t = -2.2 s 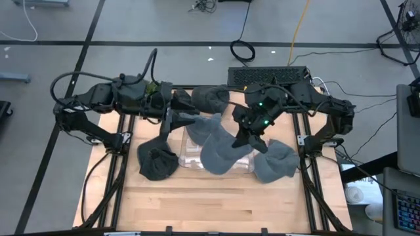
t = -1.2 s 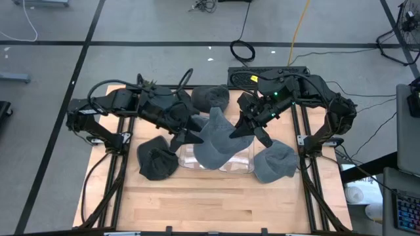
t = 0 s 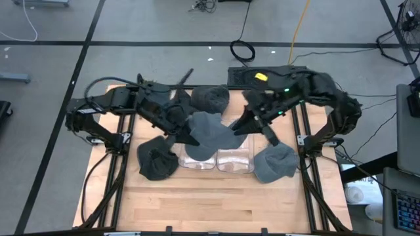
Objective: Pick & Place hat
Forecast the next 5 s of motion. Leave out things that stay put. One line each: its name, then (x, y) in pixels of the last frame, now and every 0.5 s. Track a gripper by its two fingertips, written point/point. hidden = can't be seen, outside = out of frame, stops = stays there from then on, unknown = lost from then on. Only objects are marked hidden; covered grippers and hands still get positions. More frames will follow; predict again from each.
gray baseball cap: (213, 136) (201, 105) (199, 81) (199, 80) (206, 82) (209, 81) (216, 88) (213, 105) (212, 111) (211, 113) (205, 119)
robot's left gripper: (198, 142)/(198, 143) (185, 117)/(185, 118) (185, 98)/(185, 99) (187, 99)/(187, 99) (192, 99)/(192, 100) (193, 93)/(192, 98) (179, 86)/(177, 100) (179, 93)/(179, 108) (187, 106)/(186, 120) (194, 115)/(192, 125) (193, 122)/(193, 124)
robot's right gripper: (236, 134)/(234, 131) (246, 102)/(244, 94) (245, 79)/(244, 69) (233, 88)/(229, 78) (230, 96)/(225, 91) (231, 94)/(231, 94) (242, 98)/(242, 98) (232, 118)/(232, 118) (230, 122)/(230, 122) stops

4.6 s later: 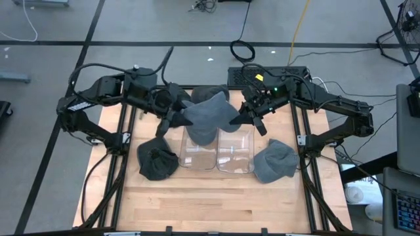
gray baseball cap: (211, 113) (203, 121) (196, 128) (203, 129) (200, 132) (200, 137) (200, 138) (200, 136) stops
robot's left gripper: (194, 115)/(193, 124) (194, 121)/(193, 123) (198, 120)/(198, 122) (198, 126)/(198, 128) (196, 130)/(195, 131) (199, 138)/(198, 139) (201, 132)/(201, 133) (199, 119)/(199, 125) (201, 114)/(201, 123) (200, 131)/(200, 132) (201, 128)/(201, 128)
robot's right gripper: (230, 122)/(230, 122) (231, 121)/(231, 120) (250, 118)/(249, 114) (265, 111)/(263, 106) (265, 109)/(263, 104) stops

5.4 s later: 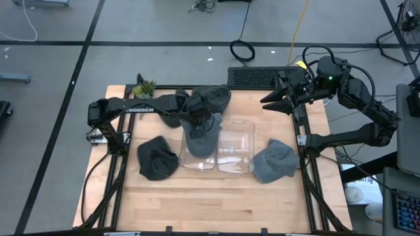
robot's left gripper: (203, 120)/(203, 120) (203, 120)/(203, 120) (203, 121)/(204, 124) (196, 124)/(197, 131) (193, 130)/(193, 143) (192, 135)/(191, 146) (183, 151)/(180, 159) (174, 156)/(171, 166) (165, 157)/(163, 167) (163, 158)/(161, 167) (160, 158)/(160, 167)
robot's right gripper: (262, 107)/(261, 102) (259, 107)/(258, 102) (260, 108)/(257, 101) (270, 121)/(267, 111) (279, 132)/(278, 124) (280, 150)/(280, 143) (279, 174)/(284, 169) (270, 191)/(277, 183) (257, 199)/(266, 191) (245, 195)/(253, 186) (256, 186)/(267, 177)

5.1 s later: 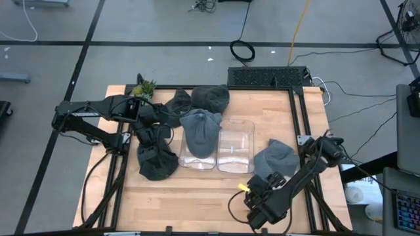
gray baseball cap: (276, 161) (276, 161) (276, 160) (275, 155) (271, 159) (272, 169) (270, 178) (266, 183) (265, 180) stops
robot's left gripper: (160, 158)/(160, 167) (160, 158)/(160, 167) (160, 158)/(160, 167) (160, 159)/(160, 167) (161, 159)/(160, 167) (160, 160)/(159, 168) (159, 161)/(159, 168) (159, 159)/(162, 164) (162, 154)/(166, 158) (169, 149)/(173, 153) (167, 152)/(169, 156)
robot's right gripper: (256, 186)/(266, 177) (256, 185)/(266, 177) (263, 180)/(272, 173) (271, 175)/(271, 175) (275, 179)/(275, 179) (286, 182)/(286, 182) (286, 185)/(286, 185) (273, 176)/(273, 176) (275, 165)/(275, 165) (272, 165)/(272, 163) (268, 170)/(265, 156)

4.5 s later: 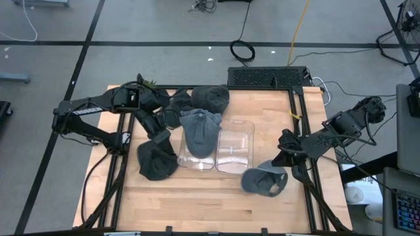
gray baseball cap: (264, 179) (264, 179) (264, 179) (264, 179) (264, 179) (264, 177) (263, 176) (257, 165) (243, 139) (246, 99) (227, 92)
robot's left gripper: (169, 149)/(173, 153) (167, 152)/(169, 156) (167, 153)/(168, 157) (166, 154)/(167, 158) (165, 154)/(165, 159) (161, 155)/(161, 160) (162, 154)/(160, 160) (162, 154)/(160, 160) (160, 157)/(159, 161) (168, 141)/(171, 146) (184, 120)/(186, 125)
robot's right gripper: (272, 165)/(272, 163) (268, 170)/(265, 156) (264, 168)/(263, 150) (258, 173)/(257, 156) (257, 180)/(257, 163) (258, 176)/(259, 170) (265, 172)/(265, 172) (254, 150)/(254, 150) (253, 124)/(253, 124) (251, 103)/(251, 103) (230, 101)/(230, 101)

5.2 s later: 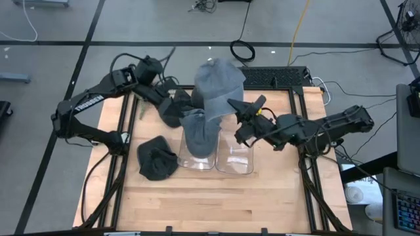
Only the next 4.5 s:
gray baseball cap: (220, 88) (219, 104) (210, 113) (208, 116) (206, 120) (205, 120) (204, 118) (199, 106) (186, 82) (184, 91)
robot's left gripper: (182, 113)/(184, 116) (182, 95)/(181, 102) (180, 80)/(181, 90) (190, 87)/(190, 97) (198, 90)/(199, 98) (195, 99)/(196, 106) (199, 102)/(199, 102) (198, 97)/(197, 98) (189, 73)/(188, 74) (182, 79)/(181, 80)
robot's right gripper: (229, 100)/(229, 100) (232, 112)/(232, 112) (225, 122)/(225, 122) (223, 125)/(223, 125) (222, 127)/(222, 127) (221, 127)/(221, 127) (220, 126)/(220, 126) (230, 117)/(230, 116) (246, 128)/(247, 127) (248, 115)/(248, 115)

